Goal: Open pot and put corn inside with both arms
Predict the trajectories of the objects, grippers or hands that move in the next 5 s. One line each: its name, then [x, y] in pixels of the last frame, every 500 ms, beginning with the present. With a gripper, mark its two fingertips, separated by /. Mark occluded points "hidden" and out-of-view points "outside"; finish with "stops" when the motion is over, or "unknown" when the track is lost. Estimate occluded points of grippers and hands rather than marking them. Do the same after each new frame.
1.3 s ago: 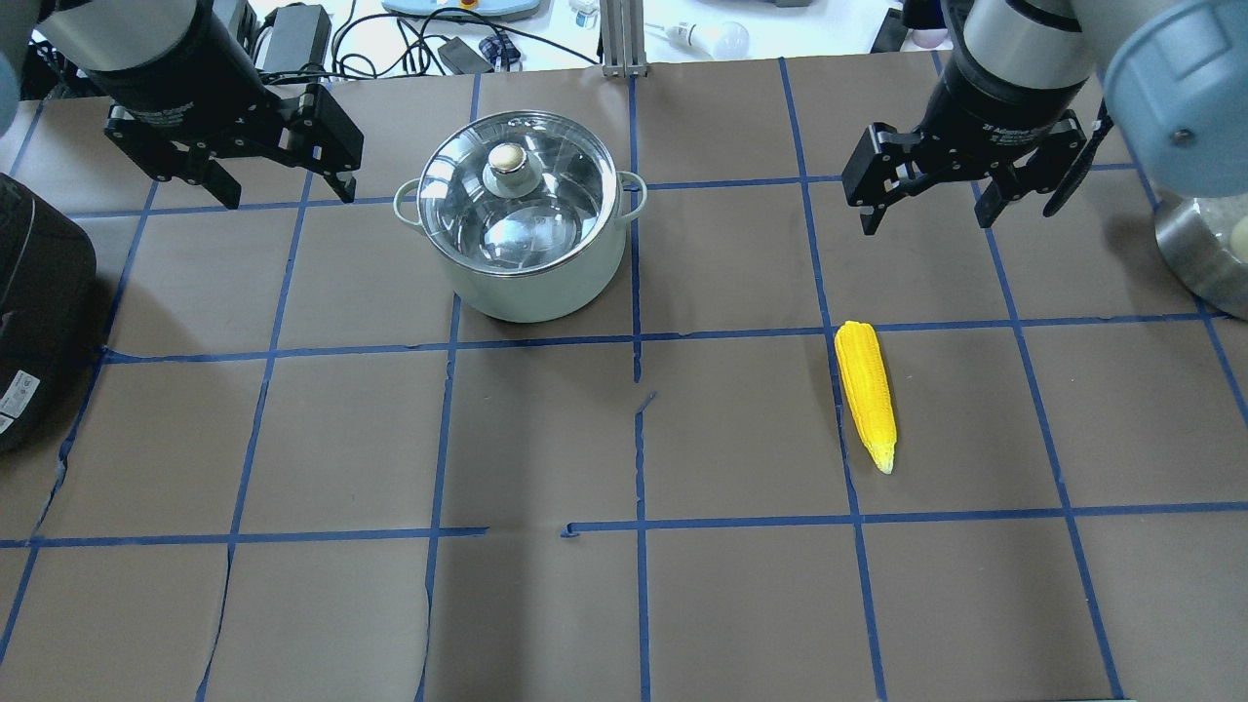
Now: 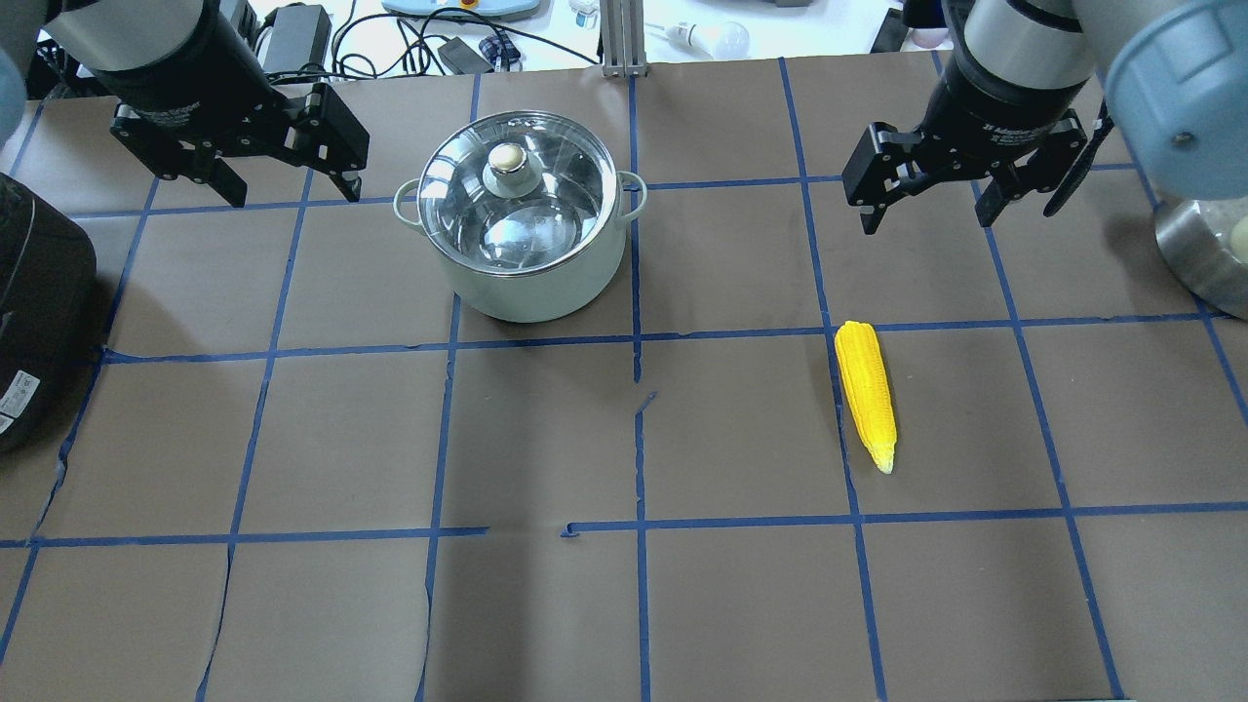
glass pot lid: [519, 189] [519, 189] [519, 189] [519, 189] [519, 189] [519, 189] [519, 189] [517, 193] [473, 172] [426, 149] [319, 176]
robot's left gripper: [249, 200]/[353, 193] [250, 201]/[354, 194] [251, 200]/[354, 193] [302, 168]/[397, 156] [436, 161]/[515, 149] [467, 166]/[538, 156] [474, 171]/[542, 161] [492, 175]/[531, 169] [483, 159]/[524, 153] [419, 122]/[461, 115] [296, 144]/[338, 141]
robot's right gripper: [870, 225]/[976, 218] [870, 223]/[975, 217] [870, 223]/[976, 216] [870, 226]/[975, 219] [871, 229]/[974, 224] [882, 233]/[974, 232] [868, 335]/[952, 335] [851, 386]/[930, 385] [844, 399]/[916, 392] [835, 391]/[903, 383] [852, 378]/[885, 375]

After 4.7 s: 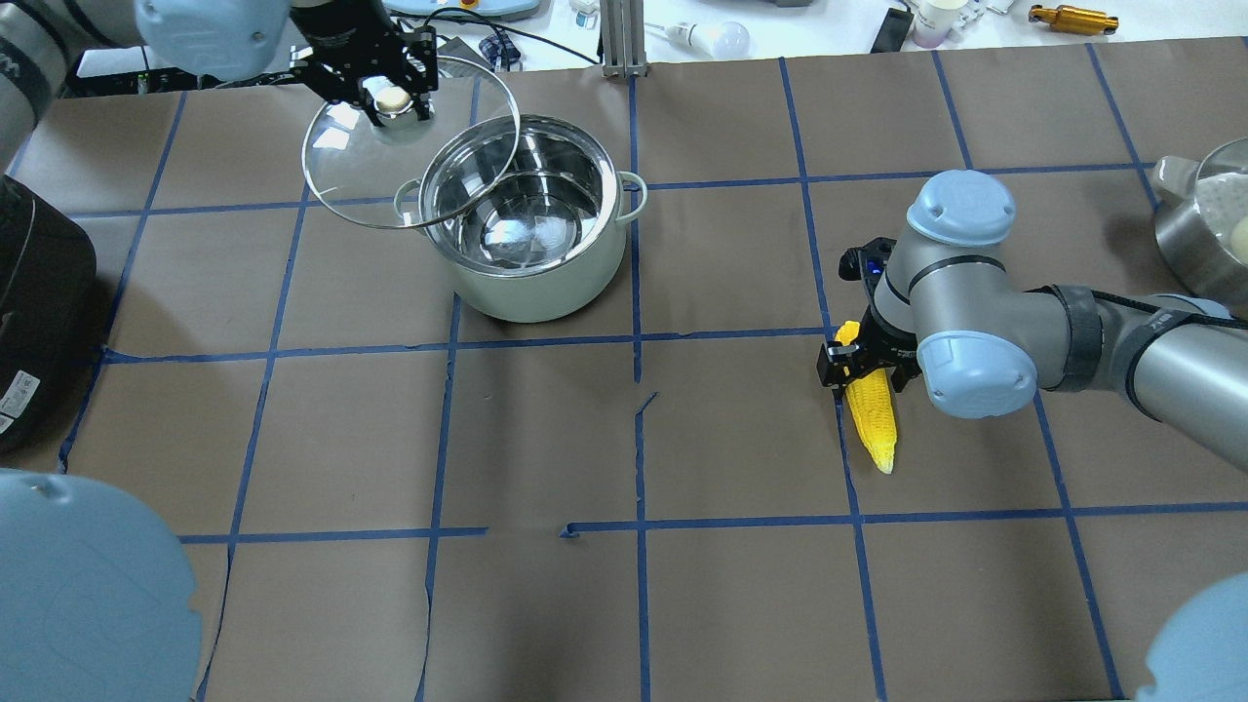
glass pot lid: [411, 142] [290, 194] [234, 260] [250, 277] [263, 281] [269, 287] [274, 293] stops
yellow corn cob: [866, 394] [862, 358] [810, 229] [648, 181] [557, 191] [547, 199] [537, 207] stops
robot's left gripper: [382, 120]/[424, 114] [261, 167]/[302, 166] [209, 240]/[246, 241] [226, 264]/[262, 263] [236, 268]/[271, 266] [245, 276]/[280, 275] [246, 279]/[281, 278] [227, 271]/[286, 270] [242, 229]/[314, 226] [251, 182]/[342, 179] [270, 183]/[372, 177]
robot's right gripper: [838, 388]/[899, 381] [852, 355]/[885, 353] [792, 203]/[829, 205] [625, 149]/[654, 152] [548, 169]/[576, 168] [532, 183]/[561, 178] [510, 174]/[582, 160] [606, 145]/[684, 141] [782, 162]/[869, 170] [885, 212]/[983, 220] [906, 239]/[1011, 238]

